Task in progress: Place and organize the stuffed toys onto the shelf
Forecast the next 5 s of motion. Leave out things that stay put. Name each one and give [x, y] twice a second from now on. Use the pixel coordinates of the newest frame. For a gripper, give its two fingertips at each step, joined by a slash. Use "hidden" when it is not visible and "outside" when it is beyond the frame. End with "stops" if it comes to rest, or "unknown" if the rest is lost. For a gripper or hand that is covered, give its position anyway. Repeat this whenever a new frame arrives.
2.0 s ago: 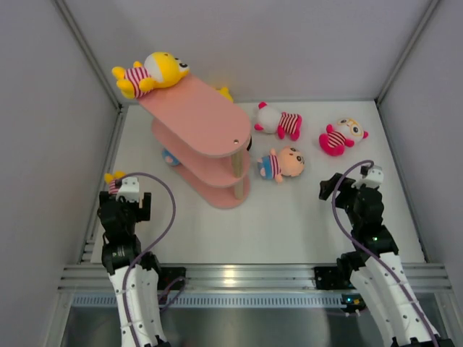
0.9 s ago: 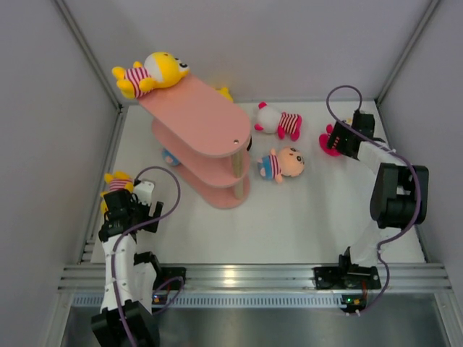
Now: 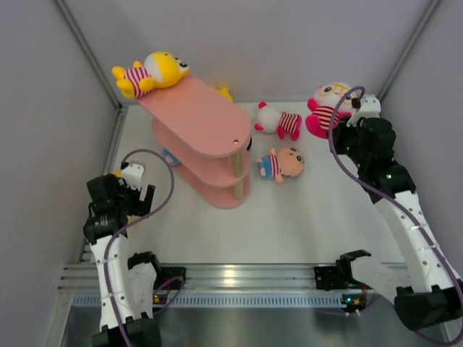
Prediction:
pink panda plush with glasses: [331, 108] [277, 172] [239, 168] [201, 164] [178, 161] [175, 156] [173, 147] [168, 131] [173, 124] stops
robot's left gripper: [122, 196]/[149, 203] [121, 202]/[149, 209] [123, 195]/[152, 206] [143, 190]/[170, 208] [142, 165]/[166, 177] [159, 167]/[159, 167] [147, 149]/[147, 149] [144, 133]/[144, 133] [153, 128]/[153, 128] [134, 121]/[151, 125] [123, 138]/[143, 140]
robot's right gripper: [329, 132]/[330, 132] [279, 197]/[280, 196] [209, 215]/[210, 214] [188, 184]/[189, 183] [178, 183]/[179, 182] [174, 177]/[175, 177] [172, 183]/[186, 174] [189, 183]/[201, 170] [201, 189]/[213, 175] [239, 173]/[254, 161] [309, 124]/[326, 127]

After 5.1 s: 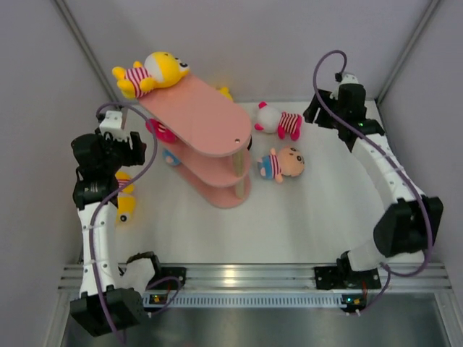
pink and white panda plush: [278, 121] [278, 121] [278, 121] [279, 121] [290, 114] [318, 94] [299, 136] [233, 187] [190, 205] [189, 204] [193, 206]
robot's left gripper: [126, 142]/[146, 145] [162, 150]/[179, 156] [151, 142]/[171, 144] [141, 137]/[163, 138] [137, 135]/[159, 136] [135, 148]/[158, 153] [138, 172]/[163, 182] [164, 176]/[183, 197] [173, 181]/[188, 202] [184, 198]/[184, 199] [189, 202]/[190, 203]
robot's right gripper: [304, 114]/[321, 118] [288, 119]/[302, 121] [289, 120]/[303, 122] [290, 122]/[303, 125] [294, 125]/[294, 125] [335, 99]/[336, 99] [321, 139]/[322, 138] [244, 183]/[245, 181] [204, 192]/[205, 191] [200, 209]/[202, 172] [229, 202]/[225, 174]

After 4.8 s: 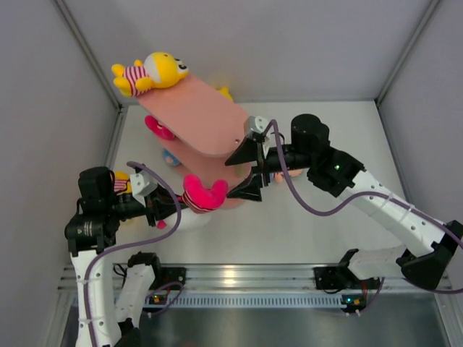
pink and white panda plush: [192, 205] [194, 206] [197, 199] [184, 167] [192, 151] [194, 148] [188, 145] [188, 144] [194, 144] [203, 141] [206, 139]
robot's left gripper: [189, 201]/[189, 203] [190, 202]/[190, 204] [178, 186]/[187, 204] [99, 182]/[131, 189] [95, 190]/[127, 195] [97, 191]/[128, 196] [99, 194]/[130, 199] stops
robot's right gripper: [226, 194]/[225, 164] [223, 202]/[221, 181] [215, 194]/[215, 193] [188, 168]/[189, 166] [189, 167]/[190, 166] [186, 169]/[187, 168] [180, 164]/[181, 163] [181, 162]/[181, 161] [192, 161]/[192, 160] [213, 162]/[218, 151] [215, 162]/[219, 153]

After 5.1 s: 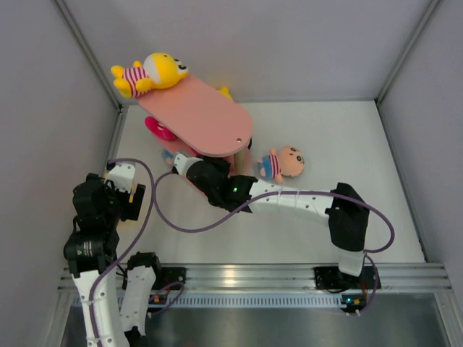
pink and white panda plush: [207, 139] [206, 143] [204, 147] stops
yellow plush in striped shirt: [119, 198] [119, 198] [119, 198] [119, 198] [119, 198] [122, 196] [120, 170] [151, 174] [189, 191] [192, 203] [192, 209]
robot's left gripper: [103, 193]/[133, 199] [103, 192]/[134, 199] [104, 193]/[134, 199] [111, 197]/[139, 204] [107, 197]/[134, 201] [120, 210]/[120, 211] [118, 194]/[118, 194] [154, 195]/[154, 195] [172, 207]/[172, 207] [176, 216]/[176, 216] [168, 207]/[175, 220]
robot's right gripper: [216, 161]/[217, 157] [211, 166]/[212, 165] [208, 173]/[212, 161] [206, 181]/[214, 159] [206, 185]/[214, 160] [204, 188]/[214, 161] [207, 188]/[219, 156] [213, 180]/[222, 145] [243, 208]/[240, 167] [210, 201]/[202, 161] [208, 208]/[207, 207]

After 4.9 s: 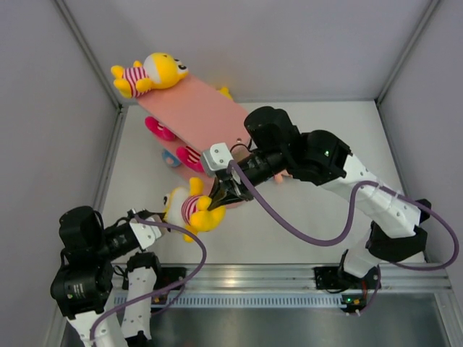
yellow plush in striped shirt: [192, 210] [200, 170] [213, 109] [207, 100] [203, 104] [198, 103] [193, 104] stops
robot's left gripper: [173, 213]/[174, 216] [127, 201]/[156, 222] [114, 203]/[146, 217] [113, 204]/[145, 218] [114, 204]/[146, 218] [115, 204]/[146, 218] [116, 205]/[147, 219] [117, 206]/[148, 220] [119, 207]/[149, 221] [122, 210]/[151, 224] [122, 210]/[151, 223]
robot's right gripper: [207, 207]/[206, 206] [215, 152]/[215, 150] [228, 94]/[229, 94] [199, 116]/[201, 116] [188, 127]/[190, 127] [177, 126]/[180, 126] [170, 128]/[178, 127] [171, 127]/[193, 121] [217, 102]/[239, 94] [301, 108]/[317, 111] [288, 156]/[302, 160]

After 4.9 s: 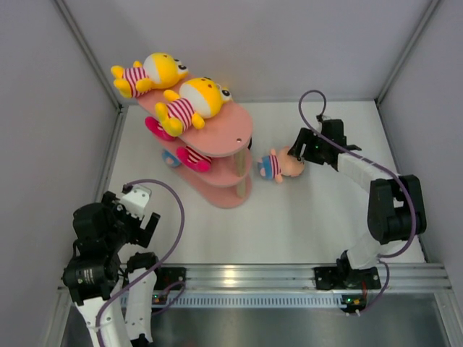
boy doll with blue shorts: [282, 164] [291, 161] [296, 126] [221, 206] [192, 231] [188, 229] [179, 219] [176, 217] [176, 212] [190, 210] [199, 184]
robot's left gripper: [122, 210]/[151, 223] [125, 209]/[153, 223] [133, 203]/[161, 221] [147, 204]/[174, 230] [164, 210]/[187, 238] [176, 224]/[177, 224] [166, 214]/[167, 215] [165, 213]/[165, 213] [128, 203]/[157, 214] [94, 213]/[129, 217] [105, 214]/[137, 220]
robot's right gripper: [289, 153]/[304, 158] [304, 154]/[304, 154] [315, 114]/[316, 113] [227, 188]/[227, 187] [193, 213]/[193, 212] [192, 229]/[190, 203] [207, 244]/[206, 212] [186, 241]/[188, 218] [189, 225]/[189, 224] [195, 223]/[196, 222] [198, 196]/[199, 195]

